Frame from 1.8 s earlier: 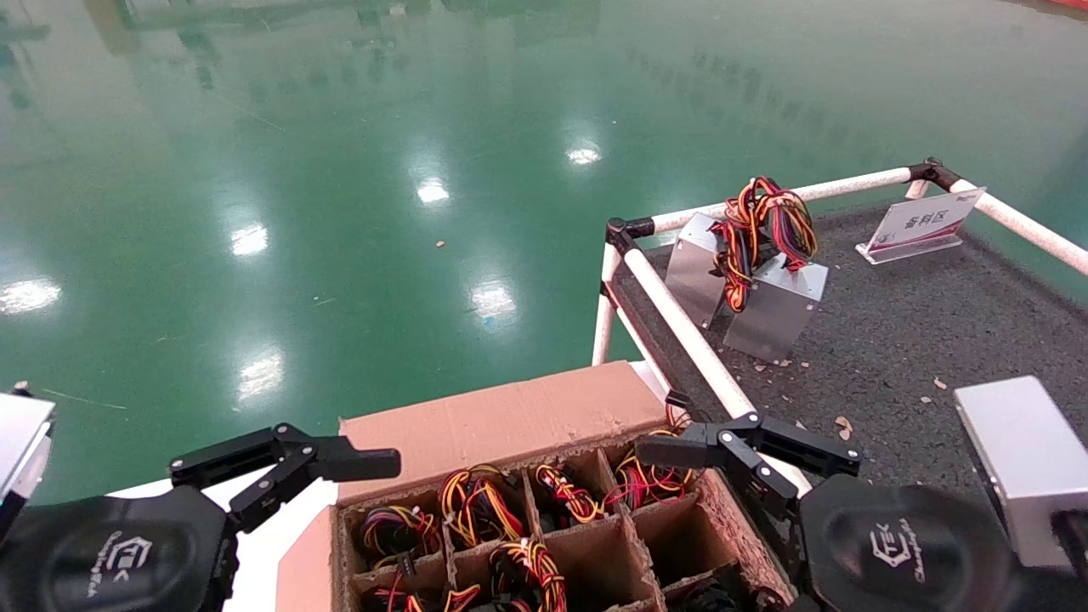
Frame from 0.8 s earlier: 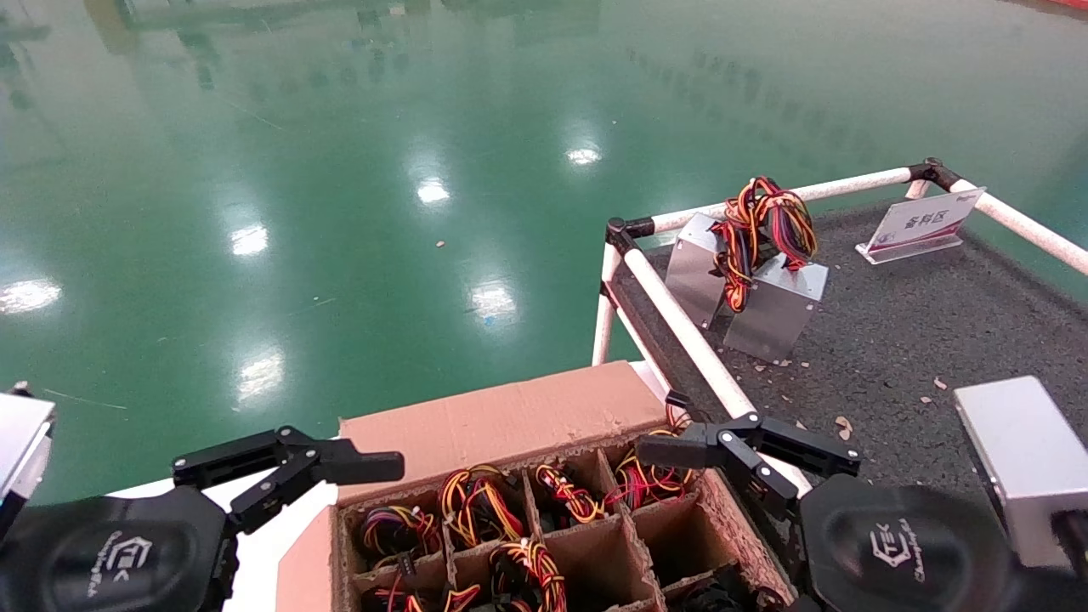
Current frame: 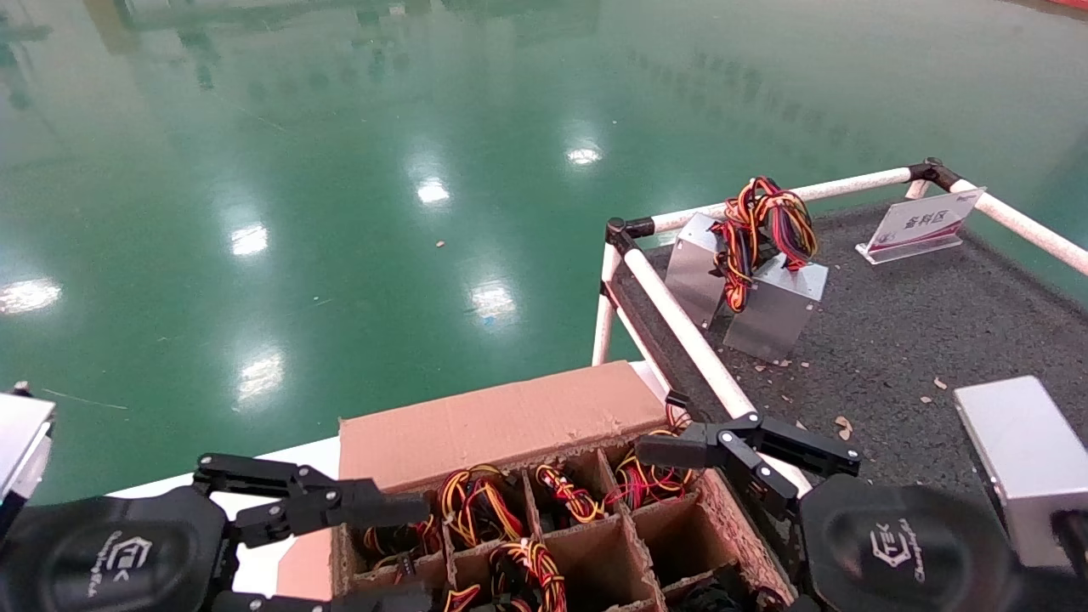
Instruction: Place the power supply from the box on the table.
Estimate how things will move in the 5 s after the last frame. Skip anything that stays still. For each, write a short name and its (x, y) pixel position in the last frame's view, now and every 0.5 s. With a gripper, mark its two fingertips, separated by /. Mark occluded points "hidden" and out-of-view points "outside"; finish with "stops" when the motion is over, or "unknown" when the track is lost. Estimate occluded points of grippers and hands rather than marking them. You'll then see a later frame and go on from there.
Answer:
silver power supply with bundled cables: (517, 592) (517, 592) (517, 592) (517, 592) (517, 592) (517, 592) (517, 592) (517, 592) (510, 581) (505, 496) (655, 288)
left gripper: (428, 508)/(430, 597) (428, 539)/(430, 564) (428, 522)/(430, 582) (425, 503)/(427, 598) (410, 478)/(411, 607) (401, 462)/(401, 610) stops
right gripper: (636, 449)/(619, 610) (636, 449)/(619, 610) (642, 508)/(626, 610) (636, 557)/(621, 610) (584, 560)/(567, 610) (542, 565)/(526, 609) (516, 572)/(505, 601) (490, 578)/(484, 593) (490, 532)/(484, 546) (493, 355)/(488, 367) (673, 133)/(669, 138)

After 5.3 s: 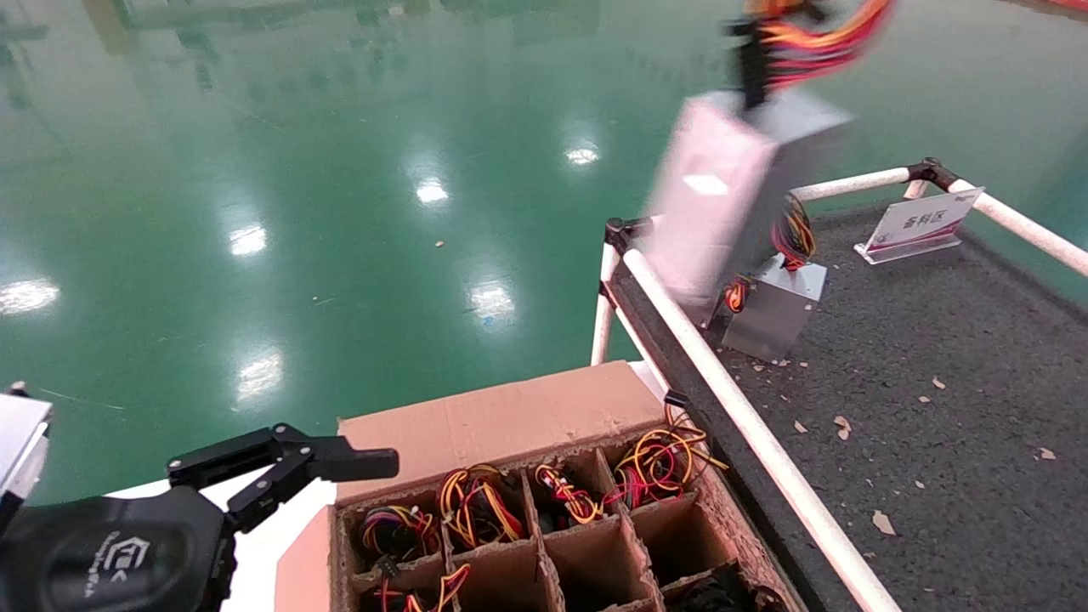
silver power supply with bundled cables: (745, 163) (872, 221) (858, 280) (872, 317) (853, 335) (824, 323) (810, 308) (802, 292) (797, 287) (797, 296) (779, 303)
right gripper: (780, 0)/(777, 0) (933, 38)/(931, 44) (969, 111)/(966, 123) (956, 173)/(952, 185) (925, 196)/(920, 207) (880, 195)/(875, 206) (854, 175)/(849, 187) (864, 157)/(858, 169) (865, 157)/(860, 169) (857, 166)/(852, 178) (823, 191)/(818, 202)

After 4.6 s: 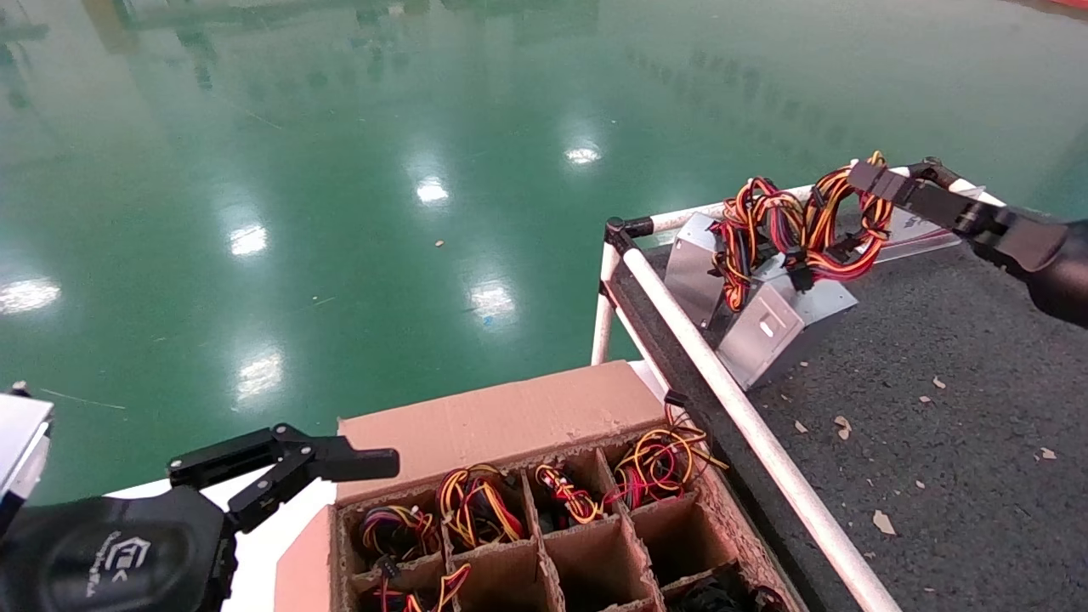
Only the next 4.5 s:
silver power supply with bundled cables: (797, 297) (775, 304) (757, 310) (765, 315) (775, 321) (784, 328) stops
right gripper: (855, 168)/(850, 180) (814, 197)/(809, 208) (783, 220)/(777, 231) (787, 218)/(786, 231) (795, 209)/(802, 223) (816, 180)/(816, 189) (784, 193)/(766, 216) (752, 206)/(717, 243) (717, 254)/(677, 324) (673, 350)/(644, 481)

